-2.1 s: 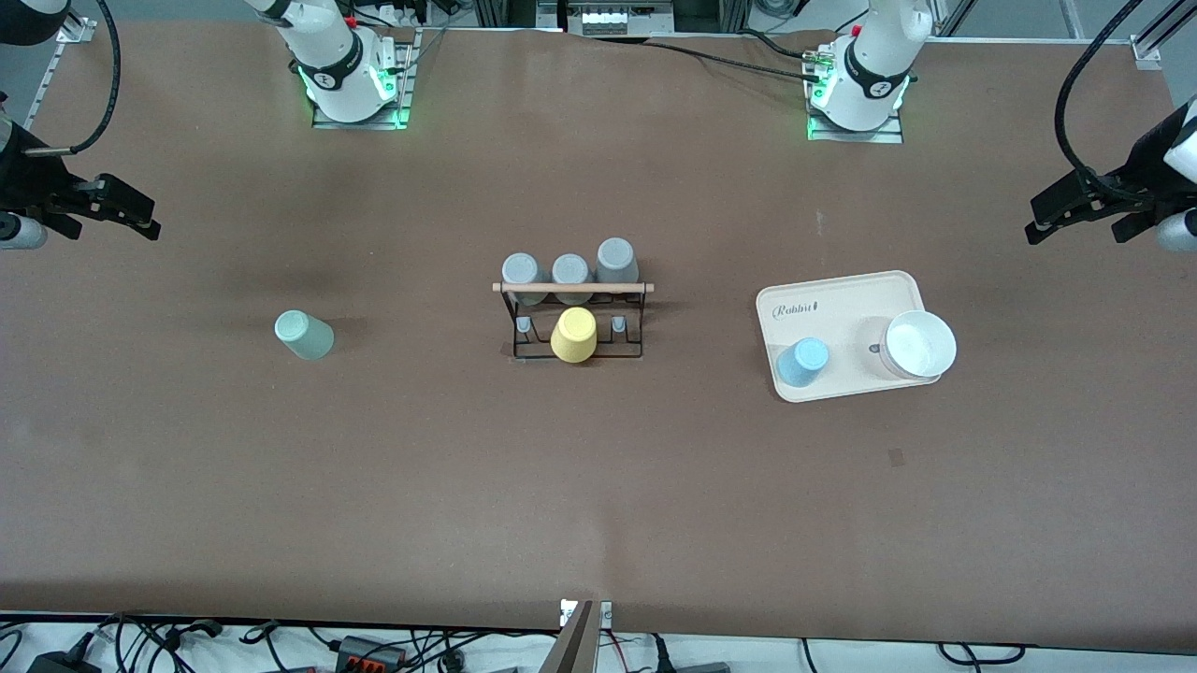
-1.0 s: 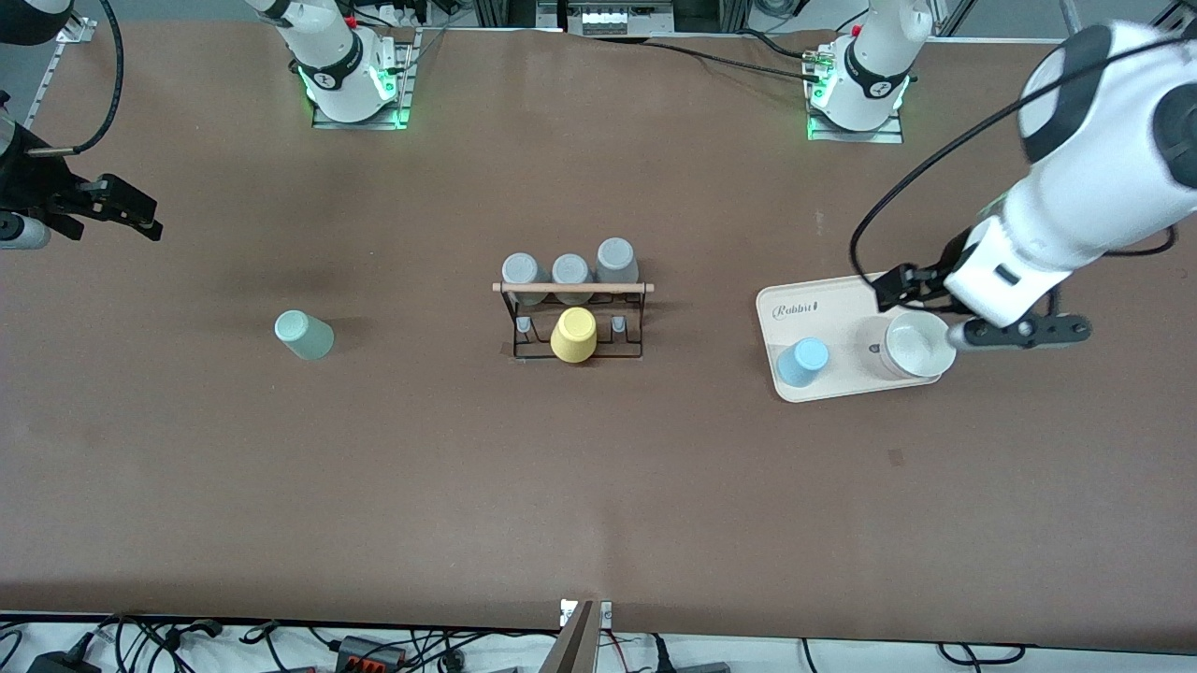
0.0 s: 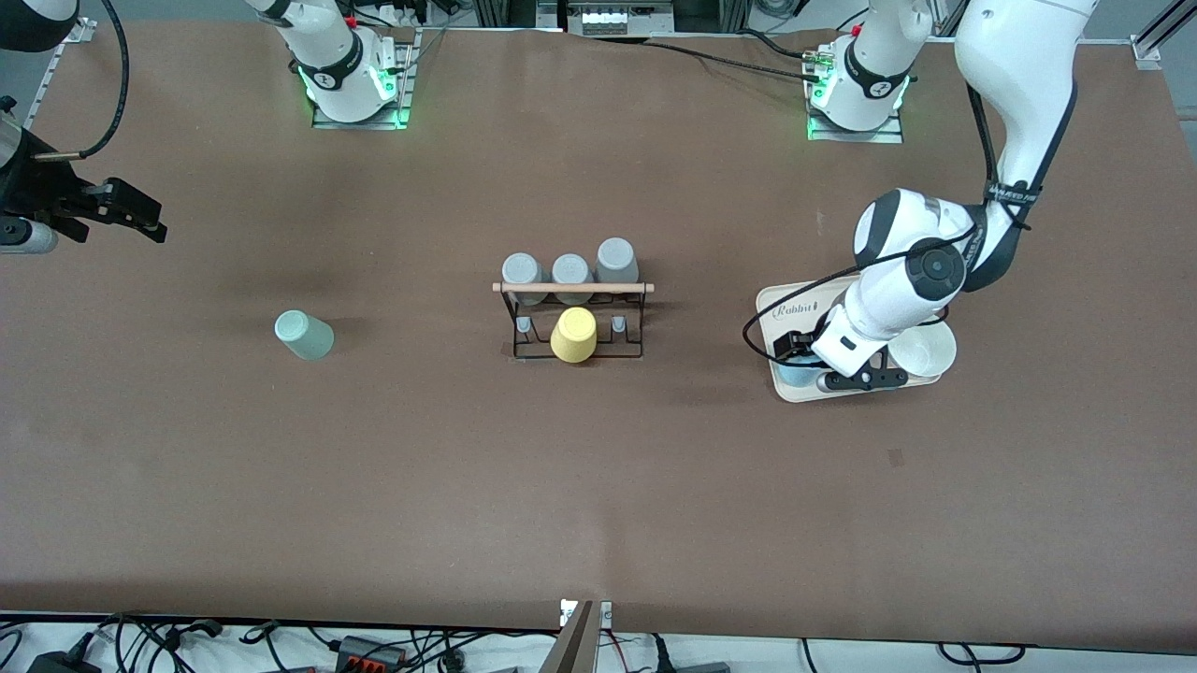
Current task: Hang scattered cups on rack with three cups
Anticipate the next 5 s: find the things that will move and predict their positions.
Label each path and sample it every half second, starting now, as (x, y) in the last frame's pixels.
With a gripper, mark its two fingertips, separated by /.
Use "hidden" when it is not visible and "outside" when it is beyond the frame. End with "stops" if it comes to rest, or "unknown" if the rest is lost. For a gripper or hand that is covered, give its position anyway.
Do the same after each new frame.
blue cup: (802, 363) (802, 363) (802, 363) (809, 366) (791, 362) (725, 343) (674, 335) (641, 335) (628, 331) stops
robot's left gripper: (783, 359)/(832, 356) (781, 360)/(829, 357) (788, 361)/(823, 359) (796, 362)/(829, 359) (799, 362)/(836, 358) (712, 338)/(750, 329) (656, 320)/(694, 310) (631, 331)/(668, 319) (618, 324)/(655, 312) stops

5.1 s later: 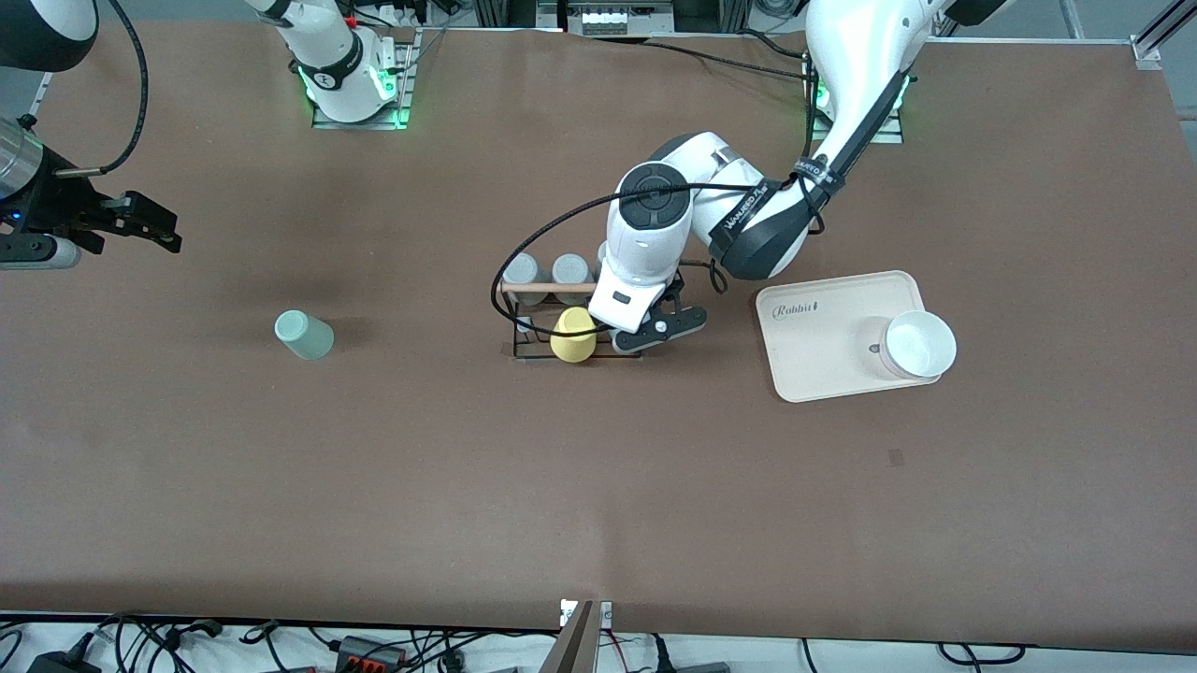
robot's left gripper: (611, 322)/(646, 310) (605, 331)/(640, 319) (604, 330)/(638, 319) (597, 333)/(641, 318) (590, 333)/(644, 316) (658, 333)/(716, 310) (791, 332)/(856, 309) (905, 298)/(978, 287) (972, 274)/(1049, 269) (1001, 267)/(1078, 259) (1045, 246)/(1126, 239)
robot's right gripper: (103, 247)/(174, 246) (102, 247)/(173, 246) (104, 248)/(174, 248) (104, 248)/(174, 248) (107, 250)/(177, 250) (155, 288)/(218, 287) (205, 318)/(261, 317) (245, 323)/(296, 321) (260, 328)/(310, 325) (273, 330)/(322, 327) (274, 329)/(319, 326)

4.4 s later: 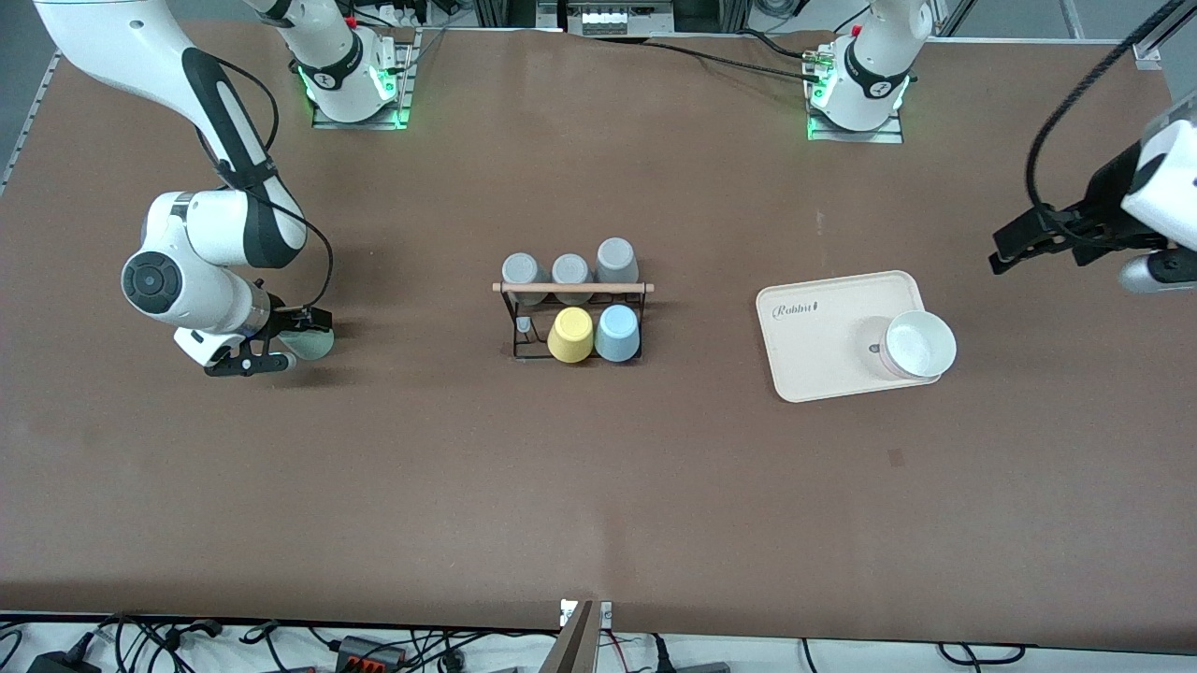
mint green cup: (303, 335) (296, 337) (289, 340) (334, 338) (424, 333) (480, 332) (509, 335) (526, 337) stops
robot's left gripper: (994, 266)/(1071, 259) (1044, 249)/(1124, 241) (1052, 240)/(1135, 234) (1058, 240)/(1139, 234) (1070, 219)/(1152, 212) (1073, 216)/(1154, 210) (1069, 219)/(1149, 212) stops
robot's right gripper: (273, 330)/(322, 327) (272, 329)/(320, 326) (269, 335)/(304, 333) (293, 332)/(333, 328) (398, 316)/(439, 318) (478, 308)/(518, 314) (494, 316)/(533, 322) (505, 320)/(542, 325) (491, 328)/(541, 337) (386, 342)/(444, 361) (193, 368)/(255, 383)

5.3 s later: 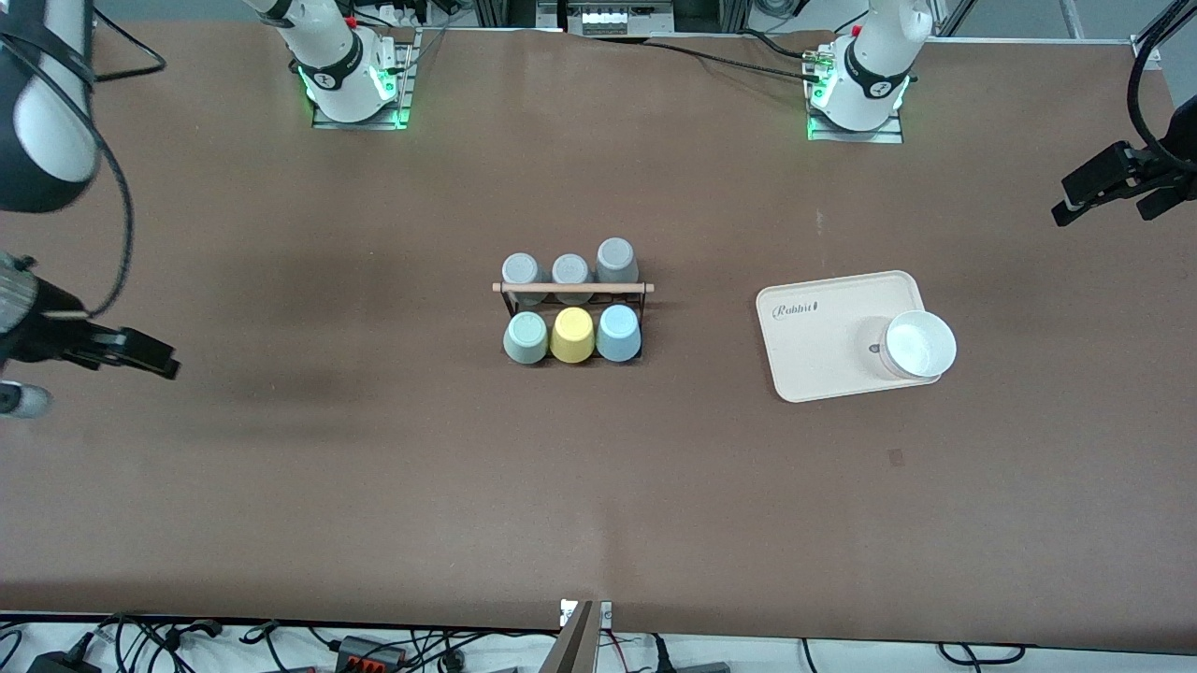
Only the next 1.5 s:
robot's right gripper: (103, 361)/(172, 370) (52, 329)/(126, 334) (76, 300)/(147, 304) (81, 280)/(152, 283)

